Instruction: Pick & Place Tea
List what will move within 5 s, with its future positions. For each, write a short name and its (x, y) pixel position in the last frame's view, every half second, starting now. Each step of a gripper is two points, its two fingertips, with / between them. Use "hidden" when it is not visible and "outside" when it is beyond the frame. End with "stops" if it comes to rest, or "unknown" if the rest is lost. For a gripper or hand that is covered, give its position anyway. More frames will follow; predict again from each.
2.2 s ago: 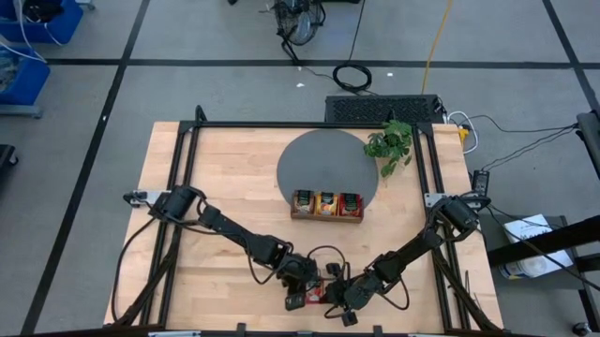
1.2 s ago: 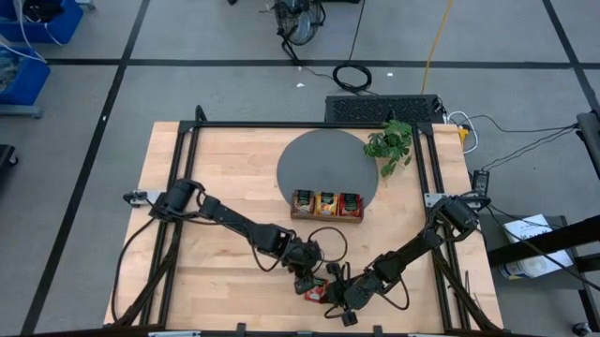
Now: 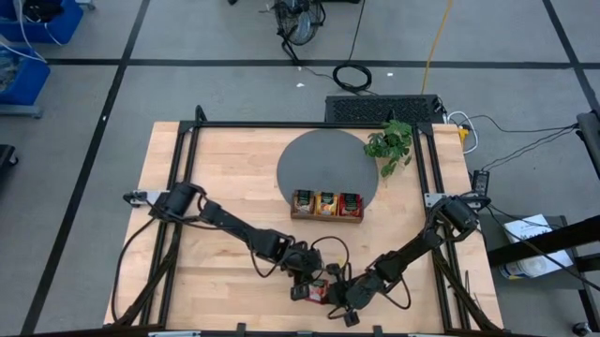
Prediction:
red tea packet: (317, 291) hidden hidden hidden (315, 267) (325, 259) (336, 252) (346, 225) (353, 206) stops
robot's left gripper: (312, 281)/(312, 281) (318, 276)/(318, 276) (317, 272)/(317, 272) (316, 266)/(316, 266) (321, 263)/(321, 263) (321, 263)/(321, 263) (319, 260)/(319, 268) (310, 273)/(309, 286) (312, 267)/(312, 279) (310, 266)/(310, 279) (294, 221)/(295, 233)
robot's right gripper: (324, 299)/(324, 299) (328, 299)/(328, 299) (335, 280)/(336, 272) (326, 273)/(325, 262) (327, 268)/(326, 258) (326, 263)/(326, 262) (330, 251)/(330, 251) (351, 213)/(351, 213) (350, 208)/(350, 208) (349, 209)/(350, 205) (348, 205)/(349, 194)

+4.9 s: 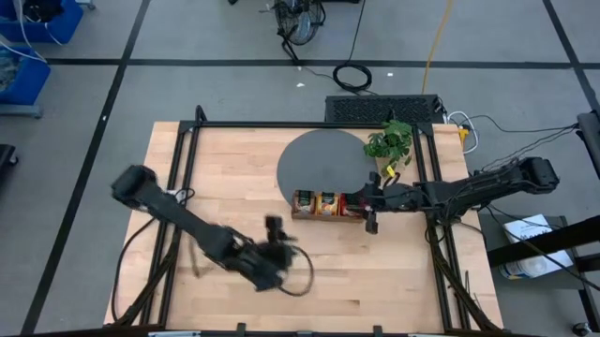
robot's left gripper: (302, 243)/(301, 256) (253, 172)/(253, 175) (241, 178)/(241, 179) (230, 186)/(230, 186) (233, 194)/(233, 194) stops
robot's right gripper: (345, 207)/(347, 196) (369, 194)/(369, 193) (377, 196)/(377, 196) (381, 203)/(381, 203) (378, 206)/(378, 206) (376, 202)/(376, 202) stops

